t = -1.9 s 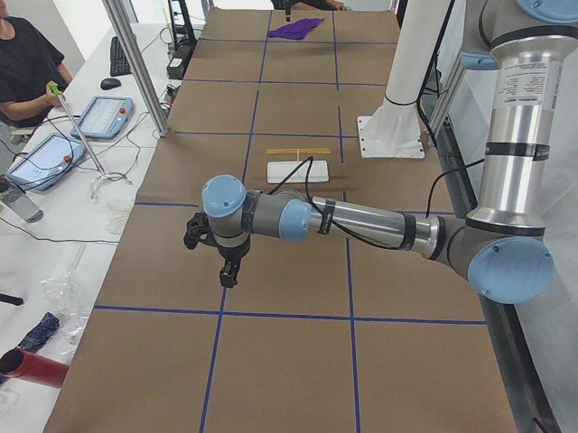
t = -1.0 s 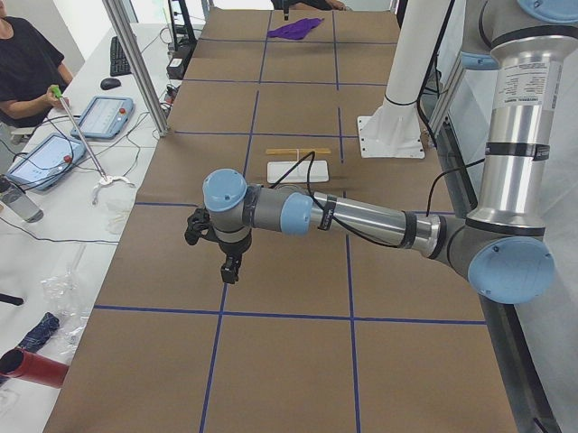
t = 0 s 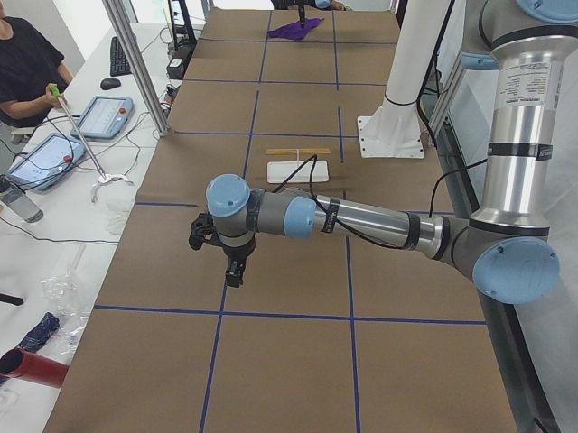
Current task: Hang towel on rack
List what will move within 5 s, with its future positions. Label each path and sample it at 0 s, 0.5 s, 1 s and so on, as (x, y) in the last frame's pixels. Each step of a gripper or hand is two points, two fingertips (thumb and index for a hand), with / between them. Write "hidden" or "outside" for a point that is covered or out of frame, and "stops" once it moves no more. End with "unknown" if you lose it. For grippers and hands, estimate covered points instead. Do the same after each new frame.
purple towel: (295, 29) (295, 29) (295, 29) (295, 29) (295, 29) (292, 30) (290, 32) (284, 36) (278, 49) (285, 73) (289, 83)
human hand on the left: (60, 96)/(65, 101) (60, 97)/(65, 102) (61, 98)/(66, 104) (58, 92)/(63, 97) (51, 79)/(57, 83) outside outside outside outside outside outside
robot's left gripper: (239, 281)/(248, 252) (240, 282)/(249, 252) (240, 283)/(250, 253) (240, 283)/(250, 253) (240, 284)/(250, 254) (239, 281)/(249, 251) (230, 257)/(241, 228) (219, 222)/(228, 195) (234, 176)/(235, 151) (256, 133)/(247, 111) (280, 108)/(267, 91)
robot's right gripper: (302, 27)/(301, 21) (311, 29)/(309, 23) (314, 30)/(312, 24) (312, 31)/(310, 25) (310, 31)/(309, 28) (303, 28)/(303, 28) (292, 17)/(292, 17) (284, 17)/(284, 17) (279, 29)/(279, 29) (286, 53)/(286, 53) (291, 64)/(291, 64)

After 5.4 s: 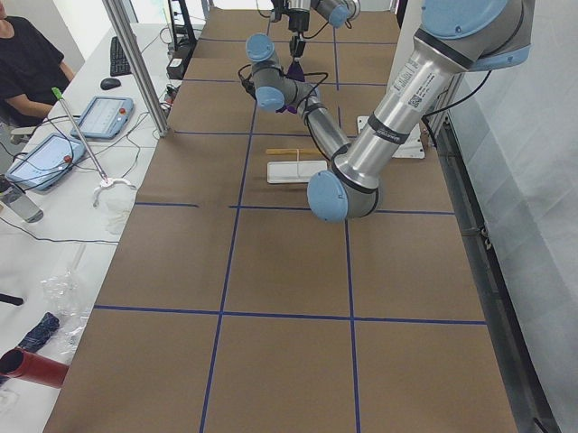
purple towel: (293, 88) (293, 89) (293, 95) (289, 110) (285, 125) (286, 141) (289, 151) (291, 155) stops
robot's left gripper: (286, 99)/(273, 84) (287, 98)/(275, 84) (286, 94)/(283, 91) (285, 91)/(285, 90) (288, 102)/(288, 101) (287, 125)/(287, 124) (282, 157)/(282, 157) (282, 171)/(281, 168) (282, 186)/(276, 168) (268, 217)/(270, 192) (238, 259)/(252, 235)
robot's right gripper: (296, 68)/(295, 68) (297, 69)/(297, 69) (297, 69)/(297, 69) (298, 68)/(297, 68) (302, 59)/(297, 58) (296, 55)/(292, 52) (293, 54)/(290, 50) (293, 53)/(290, 50) (290, 52)/(289, 47) (283, 42)/(282, 34) (280, 26)/(278, 17)

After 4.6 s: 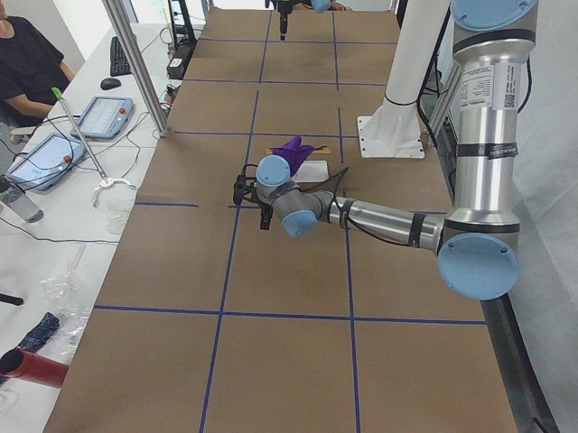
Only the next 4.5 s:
robot's left gripper: (265, 223)/(269, 198) (235, 266)/(249, 241) (236, 284)/(248, 255) (242, 284)/(252, 255) (242, 285)/(252, 256) (242, 286)/(252, 256) (239, 281)/(250, 251) (240, 277)/(250, 248) (246, 283)/(254, 253) (252, 293)/(260, 263)
robot's right gripper: (282, 40)/(281, 32) (280, 24)/(279, 16) (284, 14)/(281, 7) (283, 12)/(281, 5) (283, 12)/(281, 5) (281, 15)/(279, 8) (279, 16)/(276, 10) (273, 19)/(271, 12) (273, 19)/(270, 12) (279, 16)/(277, 8)

